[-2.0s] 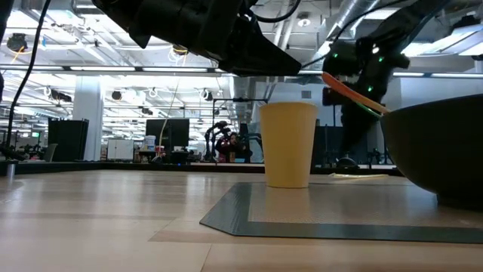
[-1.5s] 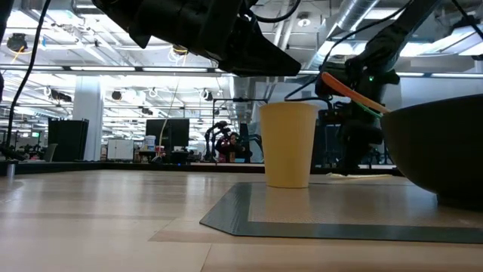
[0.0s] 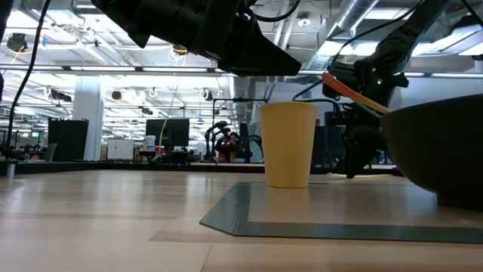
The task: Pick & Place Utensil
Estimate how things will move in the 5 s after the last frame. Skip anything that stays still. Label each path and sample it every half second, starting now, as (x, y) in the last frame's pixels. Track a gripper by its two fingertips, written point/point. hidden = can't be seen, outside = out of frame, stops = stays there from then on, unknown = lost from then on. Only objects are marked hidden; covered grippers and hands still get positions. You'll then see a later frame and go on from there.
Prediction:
yellow plastic utensil: (358, 176) (359, 177) (360, 177) (358, 169) (346, 128) (333, 87) (318, 51) (299, 25) (303, 70) (280, 80) (261, 92)
robot's left gripper: (298, 71)/(299, 69) (298, 71)/(299, 69) (298, 71)/(299, 69) (298, 71)/(299, 69) (298, 70)/(299, 68) (294, 10)/(295, 2) (293, 1)/outside stops
robot's right gripper: (346, 176)/(342, 172) (340, 174)/(339, 172) (344, 181)/(343, 179) (341, 179)/(341, 179) (327, 144)/(327, 144) (301, 40)/(301, 40) outside outside outside outside/(264, 1) (255, 15)/(253, 24)

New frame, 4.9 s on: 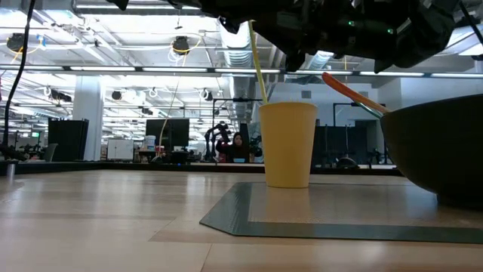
yellow plastic utensil: (263, 88) (258, 101) stops
robot's left gripper: (293, 1)/outside (293, 0)/outside outside outside outside outside outside outside outside outside (110, 13)/(102, 2)
robot's right gripper: (255, 16)/(253, 24) (257, 13)/(253, 28) outside outside outside outside outside outside/(375, 4) outside/(386, 12) (397, 11)/(388, 22) (396, 11)/(388, 23)

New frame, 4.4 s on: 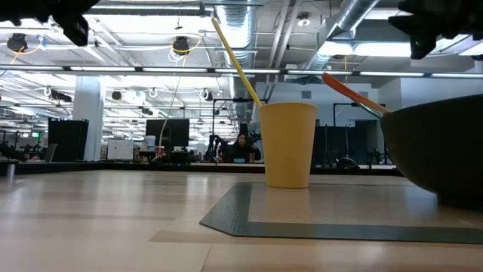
robot's left gripper: outside (108, 10)/outside (115, 23)/(107, 13) (115, 24)/(108, 14) stops
robot's right gripper: (397, 8)/(389, 20) (397, 10)/(389, 22) (391, 17)/(385, 27) (389, 28)/(384, 38) (379, 41)/(374, 50) (375, 62)/(370, 71) (379, 63)/(373, 72) stops

